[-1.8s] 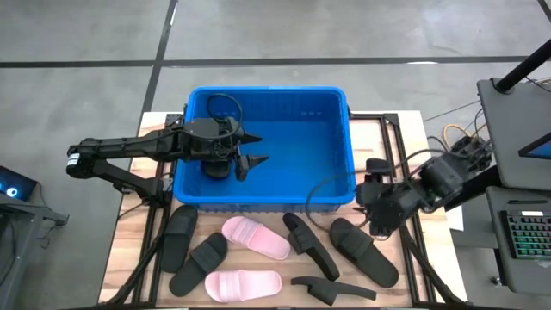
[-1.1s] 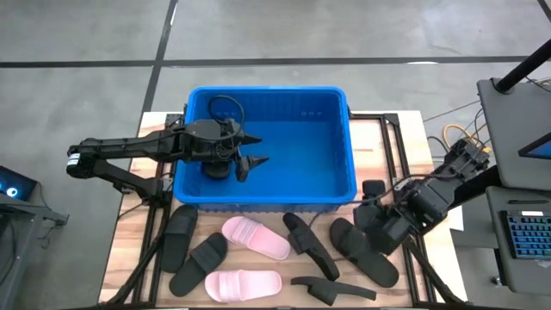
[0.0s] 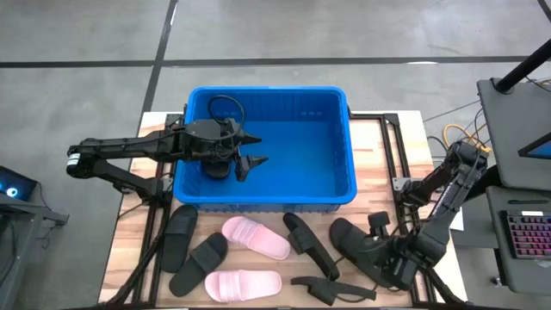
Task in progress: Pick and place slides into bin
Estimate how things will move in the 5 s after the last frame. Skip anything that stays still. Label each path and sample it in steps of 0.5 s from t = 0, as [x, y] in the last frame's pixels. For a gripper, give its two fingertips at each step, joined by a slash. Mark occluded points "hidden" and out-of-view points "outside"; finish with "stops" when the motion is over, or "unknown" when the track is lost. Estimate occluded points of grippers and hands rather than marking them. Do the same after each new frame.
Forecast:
black slide sandal: [363, 252] [363, 252] [363, 252] [363, 252] [365, 253] [367, 255] [369, 256] [368, 247] [367, 235] [368, 214] [378, 187]
right gripper: [366, 261]/[368, 245] [372, 265]/[376, 247] [364, 260]/[370, 241] [360, 256]/[365, 242] [361, 253]/[365, 242] [363, 250]/[367, 241] [366, 248]/[368, 241] [367, 236]/[369, 230] [368, 222]/[369, 216] [372, 199]/[373, 193] [381, 175]/[382, 169]

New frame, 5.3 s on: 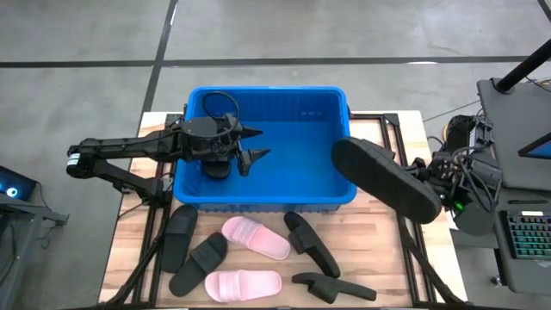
black slide sandal: [385, 178] [386, 177] [387, 183] [387, 193] [378, 209] [375, 222] [364, 226] [355, 211] [352, 193] [346, 191] [345, 193]
left gripper: [263, 132]/[271, 150] [263, 132]/[271, 150] [265, 127]/[272, 146] [267, 120]/[274, 140] [273, 127]/[273, 148] [272, 126]/[270, 152] [271, 128]/[272, 157] [284, 137]/[283, 167] [290, 148]/[287, 178] [297, 152]/[293, 181] [298, 153]/[294, 181]
right gripper: [387, 168]/[387, 162] [389, 167]/[390, 161] [386, 171]/[387, 165] [380, 180]/[380, 174] [375, 189]/[375, 183] [369, 197]/[368, 192] [360, 200]/[358, 195] [352, 186]/[351, 182] [348, 169]/[347, 164] [344, 169]/[344, 164] [343, 170]/[343, 164]

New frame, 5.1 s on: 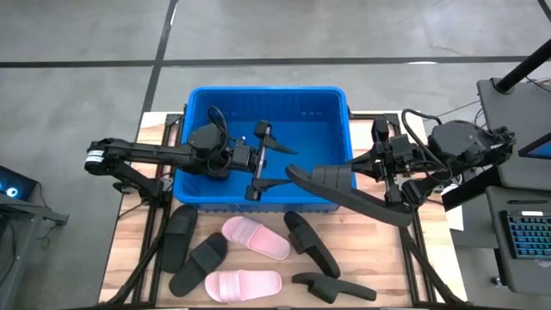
black slide sandal: [345, 193] [345, 193] [345, 191] [344, 189] [337, 183] [322, 168] [306, 153] [298, 130] [290, 111] [279, 100] [283, 104]
left gripper: [298, 153]/[294, 181] [297, 158]/[292, 177] [295, 166]/[291, 175] [291, 166]/[289, 173] [282, 162]/[281, 168] [265, 154]/[264, 161] [252, 144]/[251, 151] [253, 132]/[253, 139] [255, 124]/[258, 130] [257, 120]/[261, 125] [261, 125]/[266, 130]
right gripper: [343, 170]/[343, 164] [343, 170]/[343, 164] [343, 169]/[343, 164] [344, 170]/[343, 161] [344, 165]/[342, 154] [349, 138]/[349, 125] [357, 119]/[363, 107] [375, 97]/[384, 89] [379, 91]/[387, 84] [367, 103]/[372, 94] [352, 114]/[356, 102]

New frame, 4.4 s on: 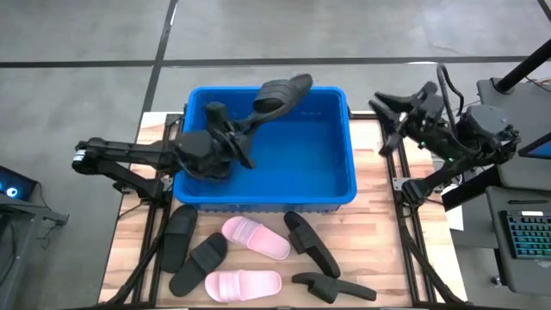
black slide sandal: [279, 100] [283, 104] [286, 107] [288, 109] [288, 110] [287, 109] [287, 107] [285, 108] [284, 106] [287, 101] [288, 99]
left gripper: [257, 120]/[261, 125] [261, 124]/[265, 129] [265, 128]/[269, 133] [268, 132]/[272, 137] [267, 133]/[272, 138] [267, 133]/[271, 138] [267, 133]/[271, 138] [266, 132]/[270, 137] [265, 131]/[270, 137] [265, 128]/[272, 138] [258, 124]/[269, 142]
right gripper: [368, 102]/[375, 93] [354, 113]/[359, 101] [340, 123]/[343, 108] [330, 127]/[331, 110] [321, 120]/[323, 104] [311, 113]/[312, 96] [307, 103]/[309, 88] [306, 102]/[307, 90] [306, 99]/[307, 93] [307, 95]/[308, 90] [307, 95]/[308, 90]

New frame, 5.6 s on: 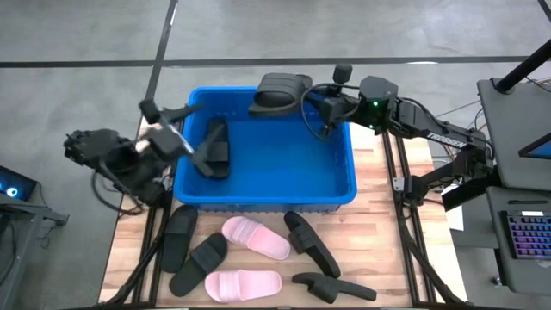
black slide sandal: [281, 94] [262, 105] [242, 136] [240, 130] [240, 129] [241, 127] [241, 127] [243, 133] stops
left gripper: [202, 105]/[223, 126] [184, 101]/[202, 126] [173, 101]/[191, 123] [180, 112]/[194, 136] [203, 140]/[222, 164] [217, 150]/[221, 178] [220, 130]/[227, 157] [227, 128]/[234, 153] [231, 134]/[238, 154] [234, 135]/[241, 153] [237, 138]/[241, 148]
right gripper: [303, 97]/[305, 92] [281, 109]/[283, 104] [257, 124]/[258, 119] [256, 119]/[257, 114] [257, 119]/[257, 114] [257, 118]/[258, 113] [257, 118]/[258, 113] [258, 125]/[259, 119] stops

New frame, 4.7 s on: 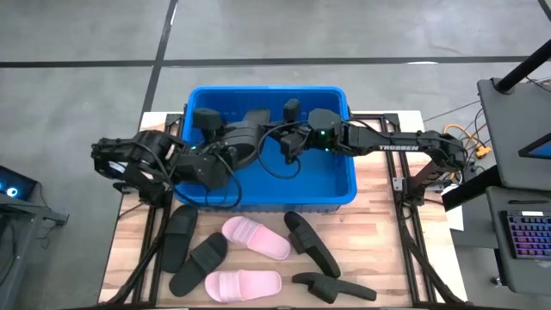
black slide sandal: [243, 139] [244, 135] [246, 130] [248, 127] [250, 125] [245, 120] [241, 115] [235, 118] [228, 134] [220, 145] [211, 141]
left gripper: [237, 136]/[241, 152] [237, 139]/[240, 146] [236, 138]/[239, 144] [235, 135]/[238, 141] [238, 133]/[241, 139] [233, 131]/[237, 136] [228, 128]/[232, 133] [224, 132]/[229, 136] [221, 145]/[226, 148] [216, 155]/[221, 158] [207, 152]/[213, 155]
right gripper: [257, 130]/[258, 125] [260, 126]/[261, 121] [263, 120]/[263, 115] [265, 118]/[266, 111] [267, 123]/[268, 108] [282, 115]/[283, 100] [297, 107]/[299, 91] [310, 103]/[312, 87] [319, 104]/[321, 89] [325, 105]/[328, 91] [326, 105]/[328, 91]

